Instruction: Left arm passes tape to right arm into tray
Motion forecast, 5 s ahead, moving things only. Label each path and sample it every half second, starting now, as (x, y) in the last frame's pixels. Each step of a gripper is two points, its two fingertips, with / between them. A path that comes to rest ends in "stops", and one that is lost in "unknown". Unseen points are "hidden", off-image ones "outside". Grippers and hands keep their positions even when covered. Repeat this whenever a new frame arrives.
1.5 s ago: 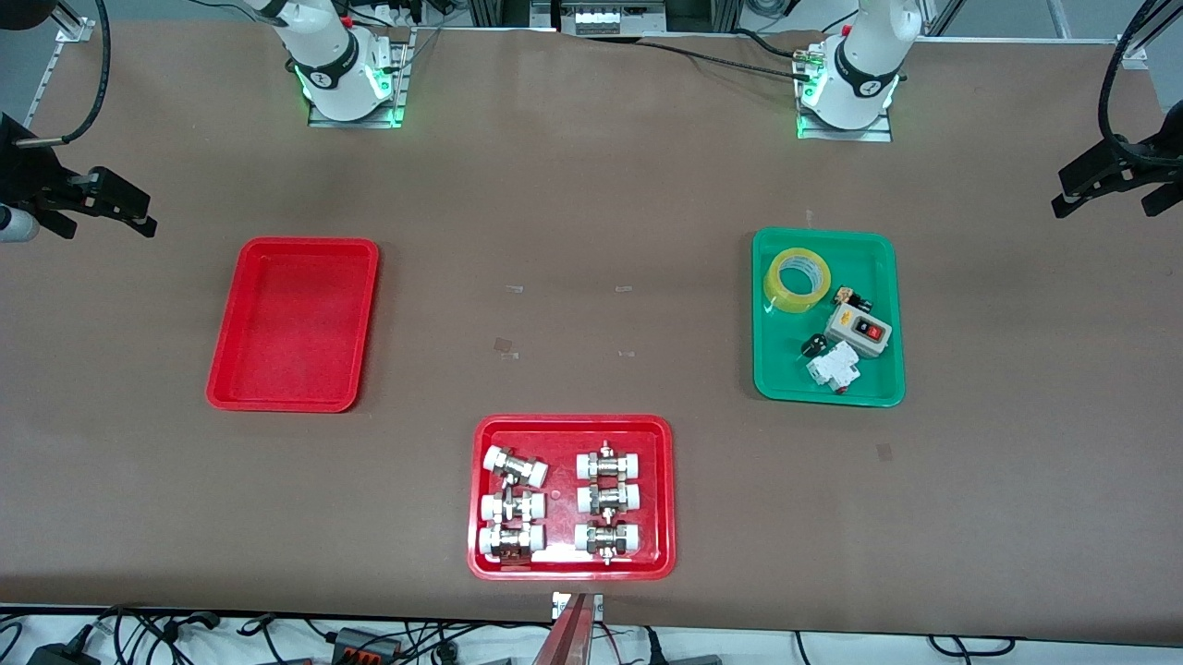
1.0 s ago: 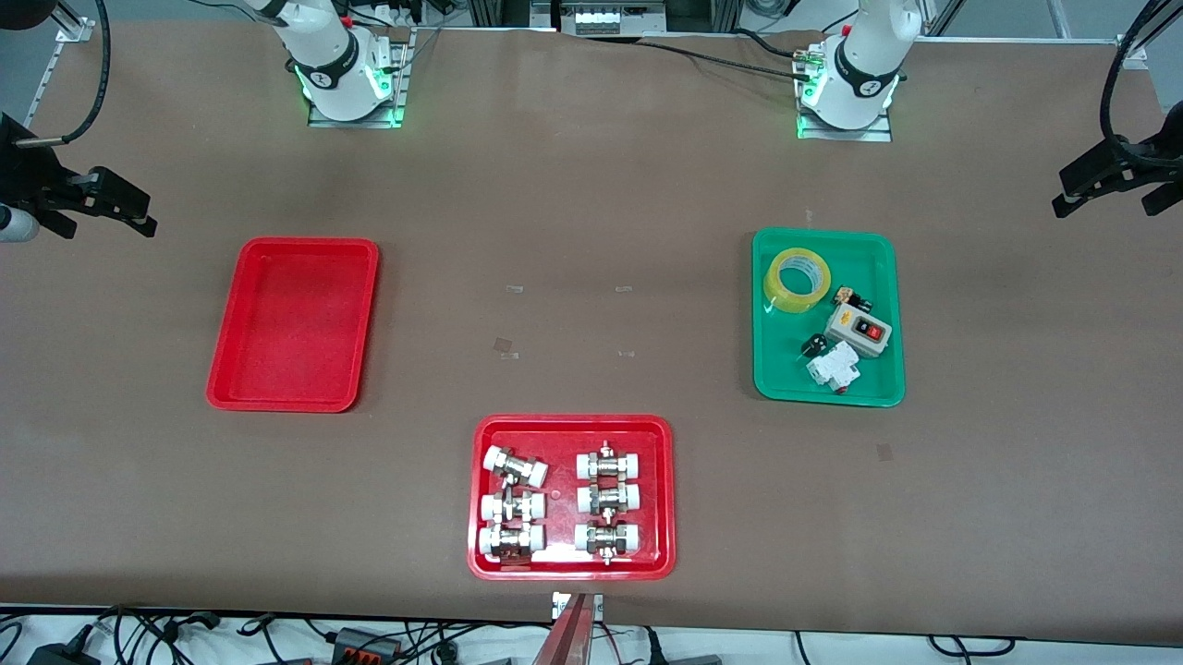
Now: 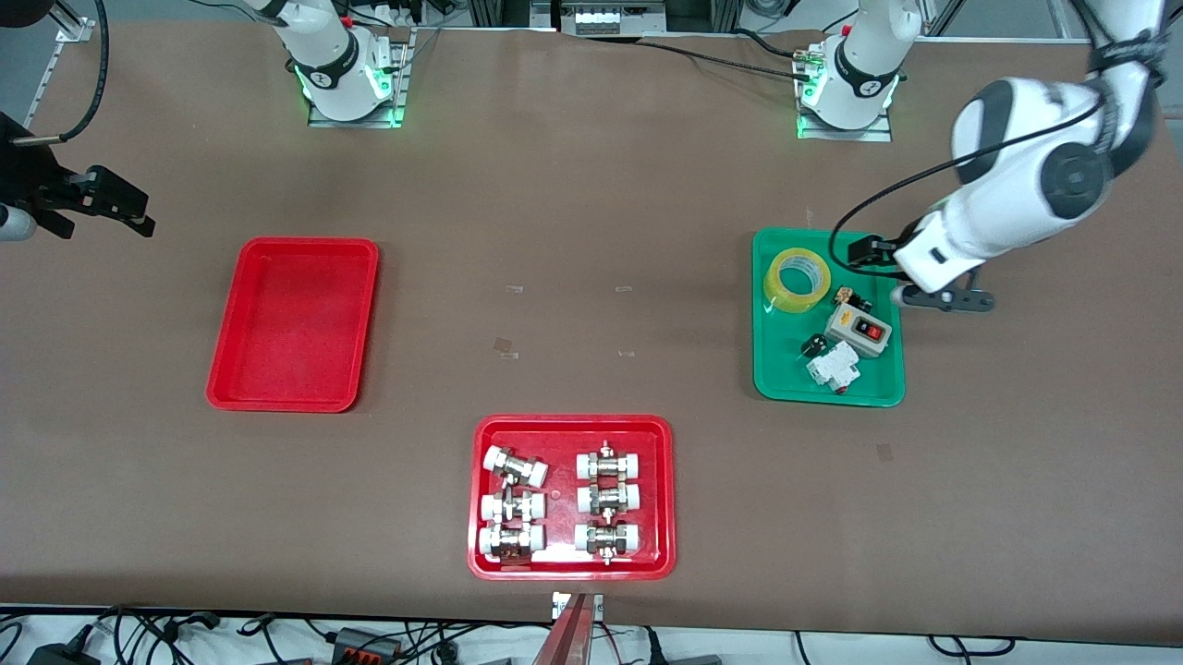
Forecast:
yellow tape roll: (797, 279) (797, 279) (797, 279) (795, 272) (795, 273) (733, 266) (640, 242) (570, 217) (530, 198) (519, 192) (518, 191)
robot's left gripper: (852, 265)/(905, 270) (810, 274)/(857, 275) (807, 270)/(838, 270) (813, 271)/(826, 271) (817, 272)/(827, 272) (763, 267)/(774, 268) (657, 231)/(669, 232) (588, 216)/(598, 217) (550, 193)/(561, 195) (544, 192)/(555, 194) (541, 189)/(551, 192)
robot's right gripper: (73, 232)/(147, 231) (74, 230)/(148, 229) (75, 230)/(148, 230) (75, 230)/(148, 229) (75, 230)/(148, 229) (74, 230)/(148, 229) (80, 232)/(152, 231) (139, 237)/(201, 232) (229, 252)/(281, 235) (335, 256)/(378, 225) (428, 250)/(475, 216)

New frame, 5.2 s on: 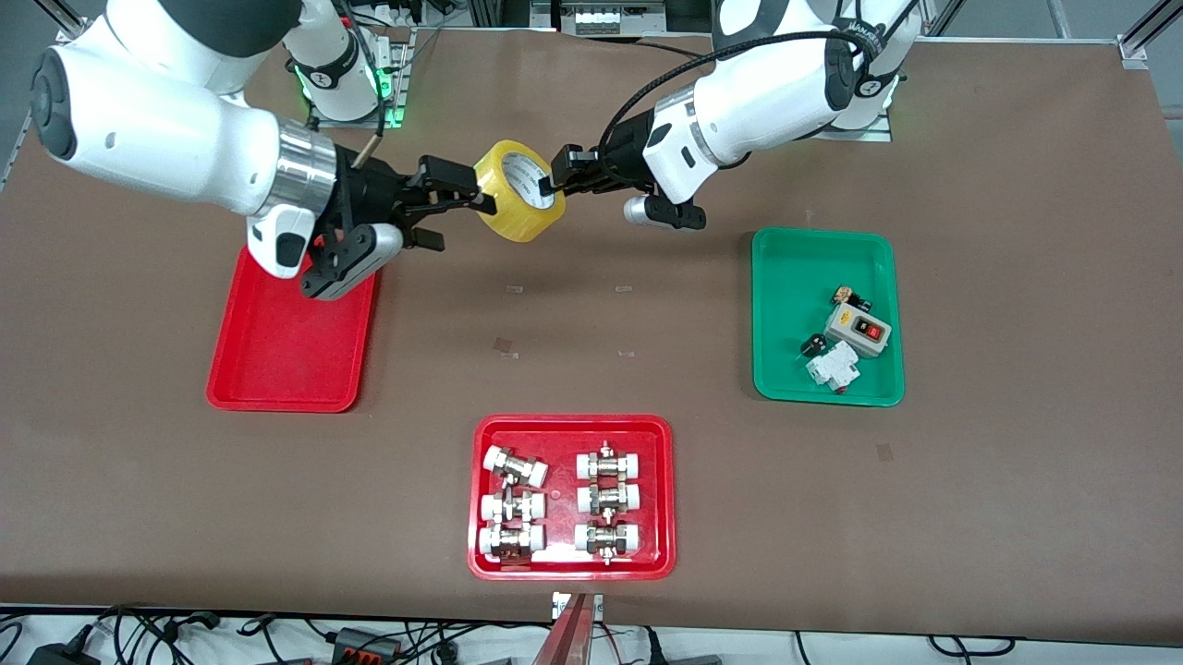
yellow tape roll: (518, 190) (513, 192) (509, 193) (506, 195) (505, 197) (504, 200) (463, 233) (401, 278) (355, 291) (308, 304) (277, 316)
robot's left gripper: (539, 189)/(550, 192) (529, 193)/(540, 195) (528, 194)/(539, 196) (528, 194)/(539, 196) (528, 194)/(539, 197) (516, 188)/(552, 196) (533, 192)/(577, 201) (732, 250)/(783, 249) (843, 280)/(902, 274) (930, 275)/(994, 276) (991, 248)/(1062, 252)
robot's right gripper: (442, 244)/(490, 210) (466, 226)/(517, 195) (466, 226)/(517, 196) (481, 220)/(514, 201) (483, 220)/(513, 202) (482, 221)/(512, 204) (466, 244)/(495, 231) (377, 294)/(401, 289) (296, 324)/(307, 322) (264, 328)/(267, 324) (265, 331)/(264, 324)

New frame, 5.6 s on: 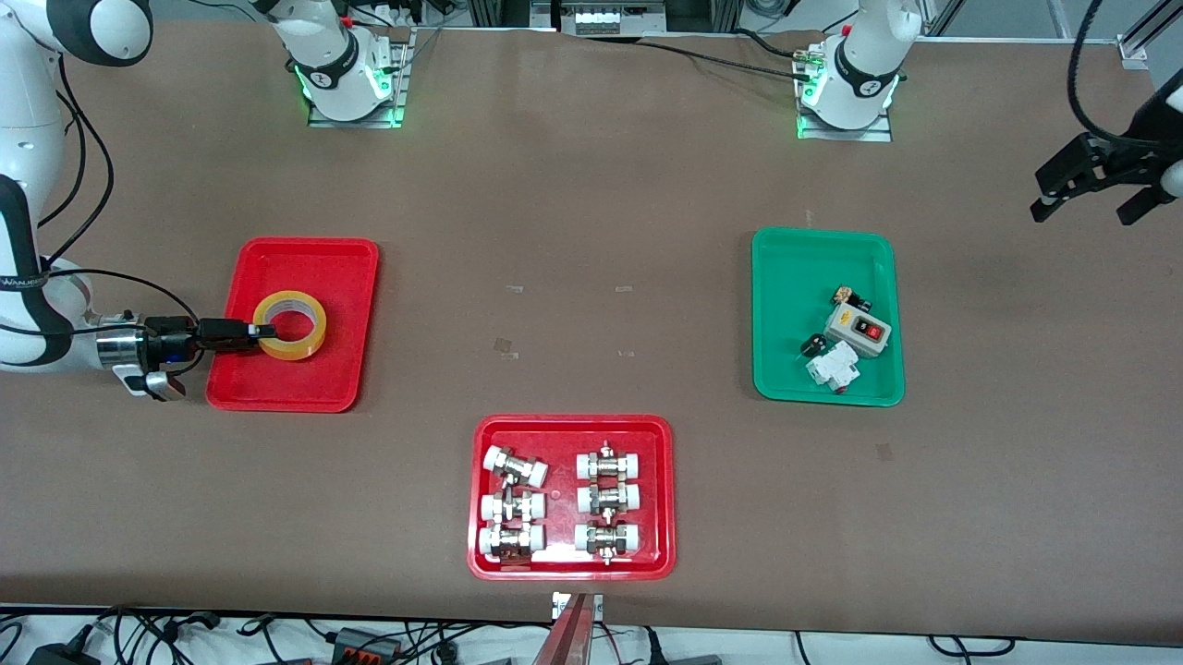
yellow tape roll: (290, 325) (289, 335) (285, 341) (286, 347) stops
robot's left gripper: (1036, 216)/(1117, 220) (1038, 270)/(1120, 273) (1035, 250)/(1117, 253) (1039, 238)/(1121, 241) (1054, 214)/(1139, 217) (1050, 213)/(1135, 216) (1051, 211)/(1135, 214) (1052, 211)/(1136, 213) stops
robot's right gripper: (278, 338)/(276, 331) (279, 342)/(276, 331) (268, 352)/(266, 337) (252, 364)/(258, 347) (234, 370)/(247, 348) (192, 372)/(230, 355) (176, 339)/(227, 339) (90, 320)/(156, 323) (43, 332)/(122, 337) (33, 298)/(113, 302) (63, 271)/(138, 273)

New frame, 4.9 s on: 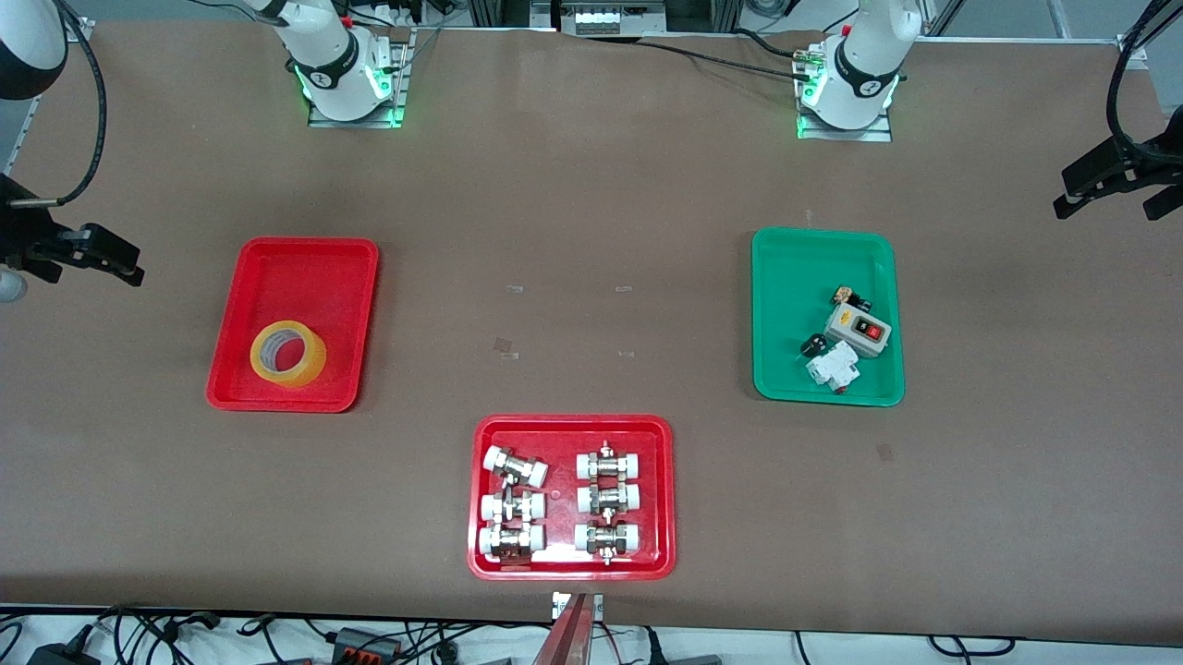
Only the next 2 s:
robot's right gripper: (60, 276)/(136, 279) (62, 258)/(138, 260) (72, 256)/(146, 257) (71, 249)/(145, 250) (66, 241)/(141, 242)

